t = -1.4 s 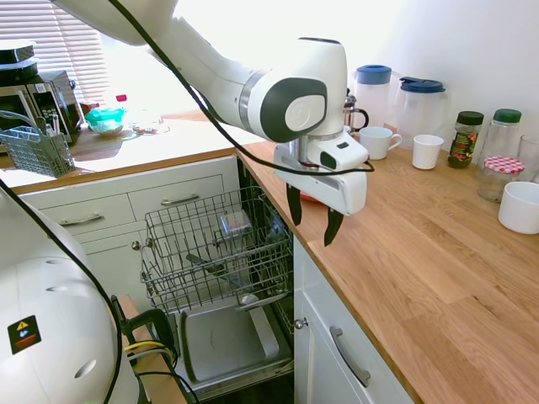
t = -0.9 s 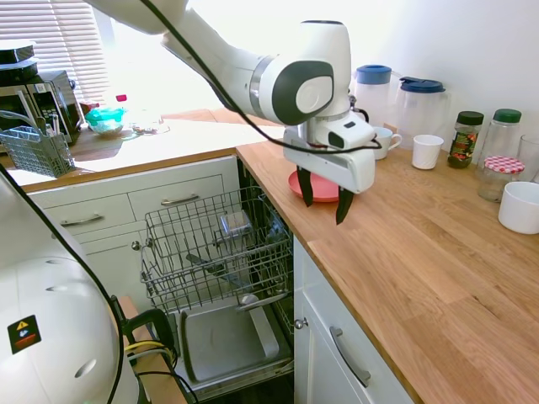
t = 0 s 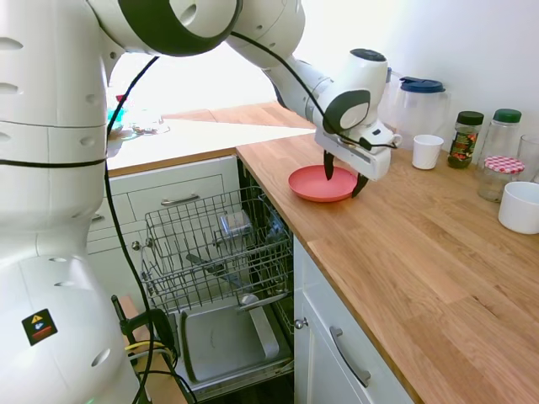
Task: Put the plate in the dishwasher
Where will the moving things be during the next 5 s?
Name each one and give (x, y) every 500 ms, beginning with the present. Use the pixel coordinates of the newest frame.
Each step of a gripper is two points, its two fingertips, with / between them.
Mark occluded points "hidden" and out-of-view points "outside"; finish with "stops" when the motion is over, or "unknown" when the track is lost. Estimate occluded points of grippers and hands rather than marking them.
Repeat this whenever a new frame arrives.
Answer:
red plate: (323, 183) (322, 183) (319, 181) (315, 179) (309, 170) (293, 134) (239, 130) (203, 165) (194, 197) (190, 218) (184, 226)
black two-finger gripper: (328, 179)/(353, 197) (329, 184)/(350, 202) (333, 188)/(345, 198) (336, 189)/(340, 194) (333, 167)/(336, 170) (318, 119)/(321, 120) (257, 105)/(260, 106) (210, 137)/(213, 136) (194, 169)/(198, 168) (190, 189)/(194, 188) (184, 199)/(188, 198)

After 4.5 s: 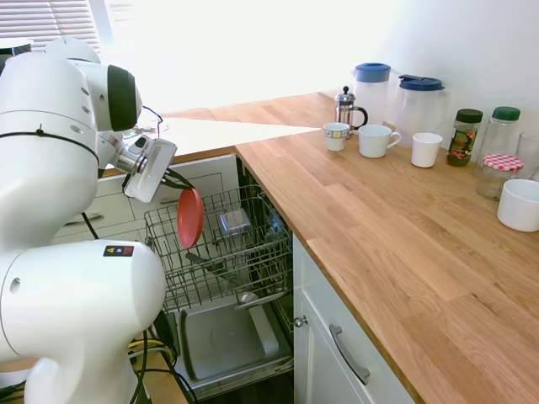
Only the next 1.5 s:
red plate: (190, 217) (184, 226) (180, 234) (179, 236)
black two-finger gripper: (190, 189)/(195, 188) (184, 198)/(188, 197) (173, 206)/(177, 205) (167, 213)/(179, 209)

